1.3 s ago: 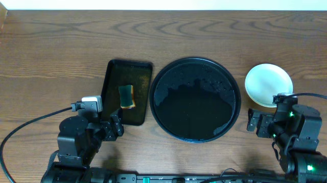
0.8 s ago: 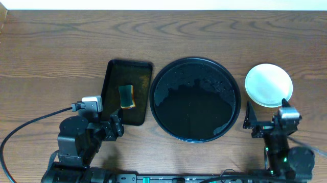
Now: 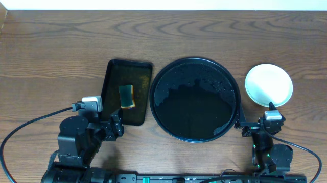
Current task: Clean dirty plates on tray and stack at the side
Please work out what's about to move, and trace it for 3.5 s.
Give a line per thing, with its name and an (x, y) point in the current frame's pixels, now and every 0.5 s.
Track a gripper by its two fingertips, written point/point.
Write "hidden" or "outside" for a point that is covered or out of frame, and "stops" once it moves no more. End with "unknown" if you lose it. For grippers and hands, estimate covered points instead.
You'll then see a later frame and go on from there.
robot's left gripper: (98, 109)/(121, 109) (98, 109)/(121, 109) (97, 110)/(120, 110) (89, 115)/(112, 112) (90, 103)/(112, 101) (92, 105)/(114, 103) stops

